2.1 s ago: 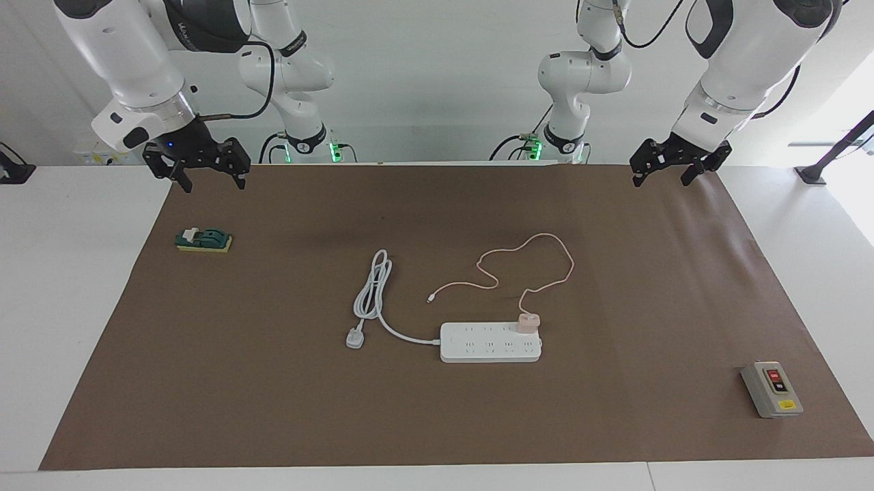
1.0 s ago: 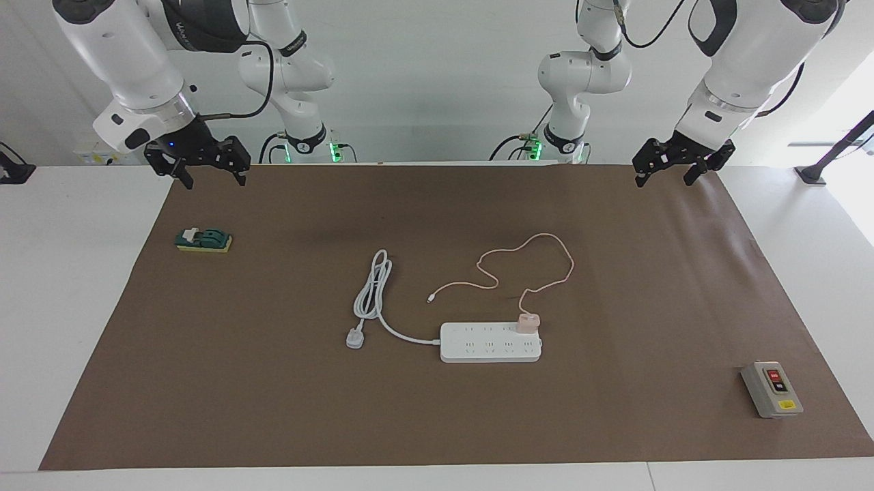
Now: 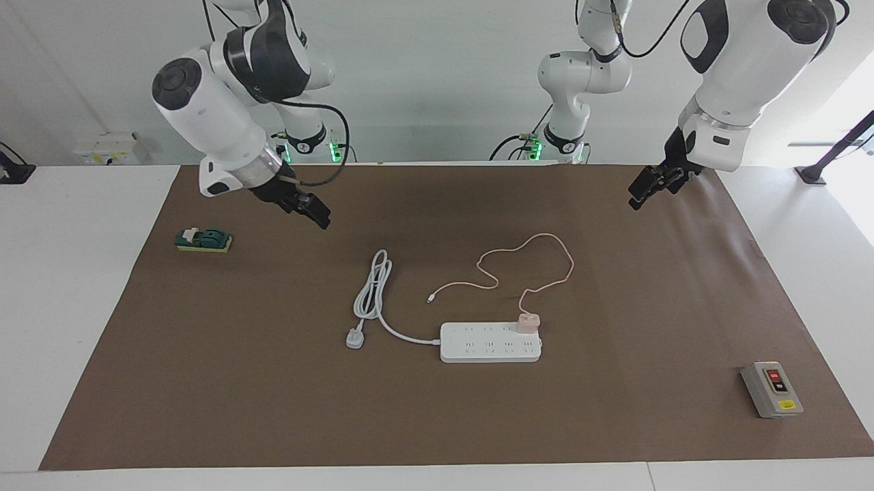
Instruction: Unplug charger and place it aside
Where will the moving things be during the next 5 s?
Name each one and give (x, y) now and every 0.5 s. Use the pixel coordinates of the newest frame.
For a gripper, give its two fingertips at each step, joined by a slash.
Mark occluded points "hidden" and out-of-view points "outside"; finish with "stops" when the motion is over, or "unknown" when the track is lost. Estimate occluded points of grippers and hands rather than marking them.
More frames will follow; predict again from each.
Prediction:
robot's left gripper: (637, 205)/(671, 190) (615, 232)/(635, 203) (596, 264)/(597, 227) (573, 307)/(567, 268) (550, 324)/(543, 286) (539, 333)/(529, 296) (540, 338)/(529, 301) (537, 339)/(527, 302) (534, 341)/(524, 305) (532, 340)/(523, 306) (528, 334)/(524, 315)
robot's right gripper: (293, 211)/(325, 225) (374, 245)/(390, 274) (418, 289)/(424, 325) (437, 310)/(441, 349) (446, 311)/(453, 349) (456, 323)/(461, 361) stops

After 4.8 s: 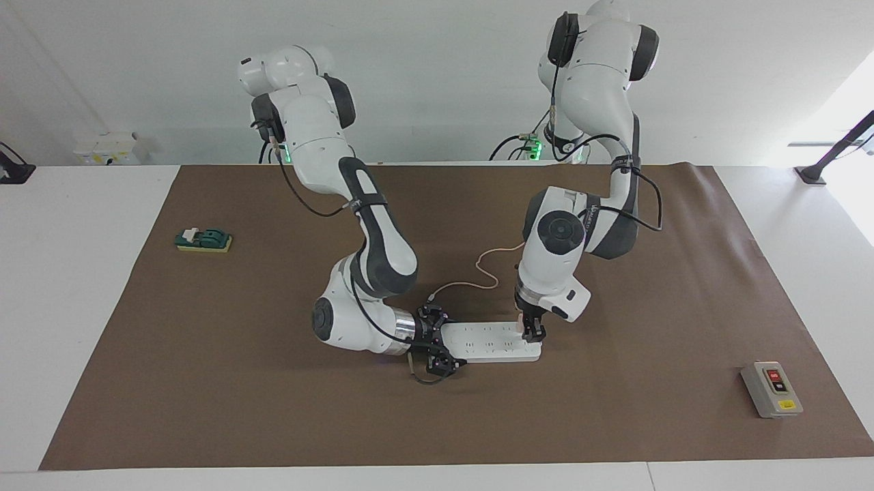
pink charger with cable: (529, 322) (529, 322) (537, 314) (554, 296) (592, 283) (638, 278) (663, 288) stops
robot's left gripper: (529, 337)/(523, 310) (528, 333)/(525, 320) (535, 327)/(531, 314) (545, 300)/(549, 288) (586, 283)/(597, 276) (639, 268)/(651, 265) (665, 261)/(701, 259) (677, 231)/(717, 223) (667, 222)/(706, 211) (665, 214)/(704, 203) (655, 196)/(696, 188)
robot's right gripper: (454, 326)/(462, 362) (454, 326)/(462, 362) (454, 327)/(462, 362) (453, 326)/(462, 362) (448, 324)/(457, 360) (434, 310)/(441, 347) (351, 269)/(368, 302) (271, 247)/(304, 264) (209, 244)/(254, 245) (159, 204)/(213, 200) (172, 191)/(223, 190)

